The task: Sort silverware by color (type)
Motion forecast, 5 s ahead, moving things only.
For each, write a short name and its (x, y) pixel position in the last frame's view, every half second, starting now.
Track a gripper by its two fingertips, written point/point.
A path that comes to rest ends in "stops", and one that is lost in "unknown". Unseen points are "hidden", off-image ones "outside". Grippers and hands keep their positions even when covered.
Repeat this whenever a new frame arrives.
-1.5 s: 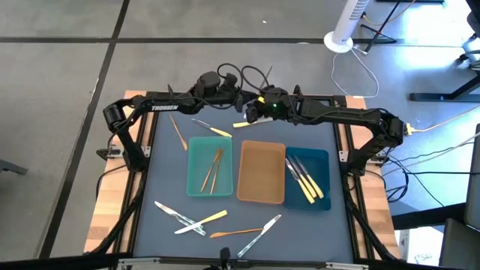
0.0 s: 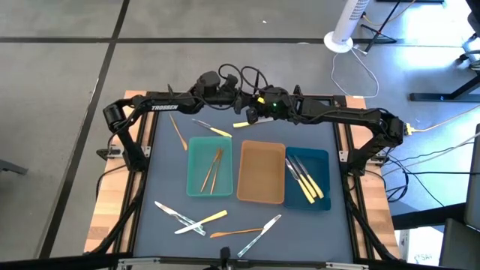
knife with pale blue patterned handle: (254, 95) (255, 114) (255, 132) (256, 151) (259, 167) (261, 172) (262, 174) (262, 176) (261, 179) stops
robot's left gripper: (257, 96)/(258, 99) (250, 98)/(250, 101) (247, 105)/(247, 108) (247, 110)/(247, 114) (240, 106)/(240, 109) stops
robot's right gripper: (249, 105)/(249, 105) (256, 107)/(256, 106) (255, 138)/(255, 138) (255, 164)/(255, 164) (262, 177)/(263, 177) (265, 181)/(265, 181) stops

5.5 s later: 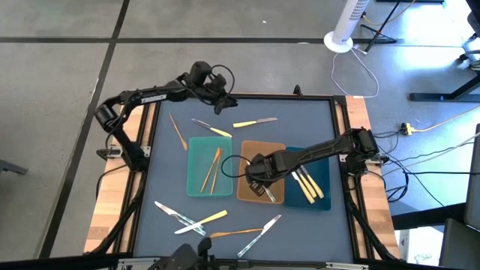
robot's left gripper: (237, 101)/(238, 105) (216, 99)/(218, 103) (195, 107)/(197, 112) (186, 116)/(185, 121) (180, 126)/(178, 132) (180, 128)/(177, 133) (180, 130)/(177, 134) (182, 130)/(179, 135) (182, 132)/(179, 137) (179, 134)/(178, 137) (179, 136)/(178, 136)
robot's right gripper: (264, 179)/(268, 175) (261, 163)/(264, 158) (252, 151)/(255, 146) (252, 151)/(254, 146) (251, 151)/(253, 146) (249, 151)/(251, 146) stops

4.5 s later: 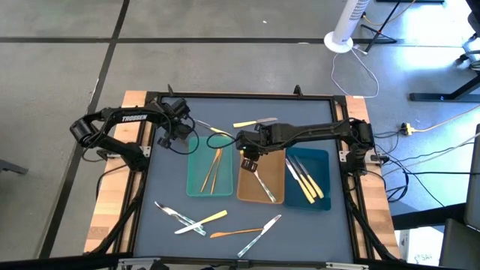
wooden knife: (179, 133) (180, 131) (181, 129) (182, 127) (184, 125) (185, 125) (185, 125) (184, 126) stops
robot's left gripper: (179, 134)/(178, 137) (179, 136)/(178, 136) (179, 133)/(179, 134) (182, 126)/(182, 127) (184, 128)/(184, 128) (179, 122)/(179, 122) (176, 121)/(177, 123) (174, 123)/(175, 126) (177, 125)/(177, 128) stops

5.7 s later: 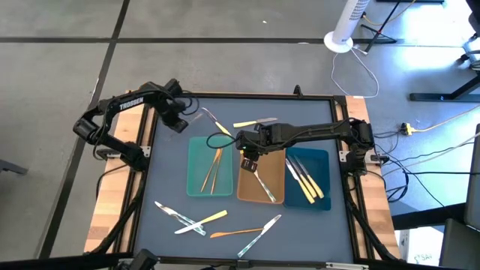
wooden knife: (187, 125) (192, 130) (193, 138) (196, 152) (199, 155) (205, 153) (206, 157) (208, 163) (208, 166) stops
robot's left gripper: (181, 132)/(181, 132) (192, 132)/(192, 133) (195, 139)/(195, 139) (198, 152)/(198, 152) (200, 159)/(200, 159) (201, 160)/(202, 160) (203, 164)/(204, 164) (205, 169)/(205, 169) (204, 171)/(205, 172) stops
robot's right gripper: (246, 152)/(248, 147) (246, 152)/(248, 147) (246, 152)/(248, 147) (246, 151)/(248, 146) (240, 150)/(242, 144) (237, 149)/(238, 144) stops

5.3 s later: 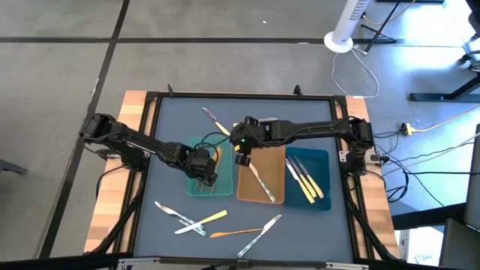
robot's left gripper: (204, 173)/(206, 175) (204, 168)/(206, 170) (204, 165)/(205, 167) (205, 149)/(206, 151) (206, 146)/(207, 147) (206, 145)/(208, 147) (206, 144)/(208, 146) (205, 137)/(207, 139) (204, 131)/(205, 133) (205, 123)/(207, 125) (207, 124)/(208, 126)
robot's right gripper: (235, 145)/(237, 139) (241, 131)/(242, 126) (250, 116)/(251, 112) (253, 119)/(254, 114) (247, 121)/(247, 116) (250, 126)/(250, 122) (250, 126)/(251, 122) (250, 126)/(251, 122) (251, 125)/(251, 124) (250, 123)/(250, 122) (248, 120)/(248, 119)

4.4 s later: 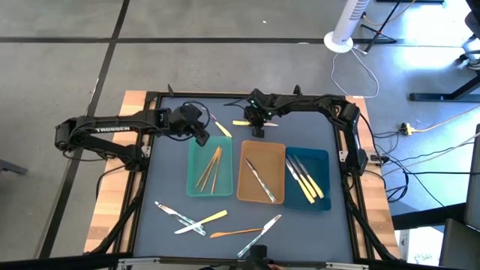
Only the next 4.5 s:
yellow-handled knife: (255, 124) (251, 120) (247, 117) (239, 120) (232, 124) (229, 126) (227, 124) (225, 121) stops
robot's right gripper: (250, 124)/(250, 123) (249, 121)/(249, 120) (242, 118)/(242, 117) (235, 123)/(235, 122) (227, 127)/(226, 126) (223, 129)/(222, 129) (222, 128)/(221, 128) (219, 123)/(218, 123) stops

